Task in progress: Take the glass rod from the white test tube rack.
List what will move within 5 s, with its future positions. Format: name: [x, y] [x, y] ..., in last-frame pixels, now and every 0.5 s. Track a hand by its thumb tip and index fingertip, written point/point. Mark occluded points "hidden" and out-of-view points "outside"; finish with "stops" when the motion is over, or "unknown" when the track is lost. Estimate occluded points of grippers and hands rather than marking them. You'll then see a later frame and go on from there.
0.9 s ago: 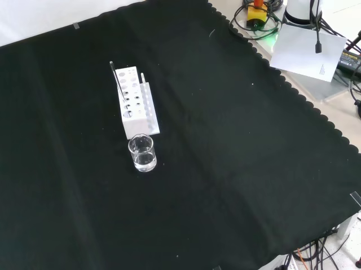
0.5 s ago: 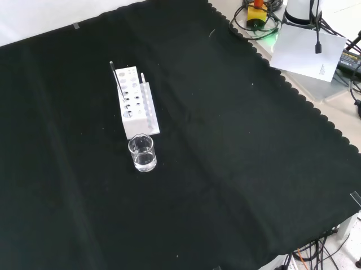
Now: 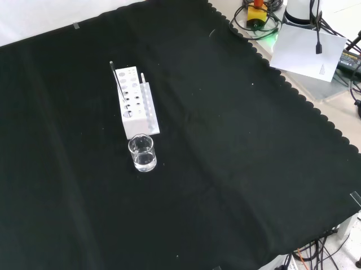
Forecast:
white five-fingered robot hand: outside outside outside [142, 8]/[100, 0] [132, 21]/[90, 12] [126, 38]/[86, 32] [123, 53]/[85, 50] [124, 62]/[88, 61] [125, 67]/[92, 69] [123, 69]/[93, 73] [122, 70]/[97, 74]

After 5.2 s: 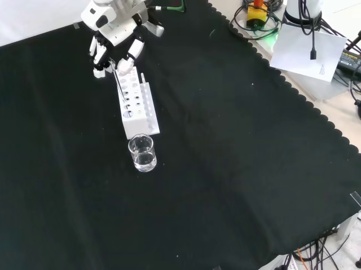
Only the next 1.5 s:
glass rod: [121, 90] [121, 90] [120, 90] [120, 80]
white five-fingered robot hand: [122, 72]/[100, 76] [118, 73]/[109, 76] [117, 71]/[109, 76] [119, 59]/[110, 63]

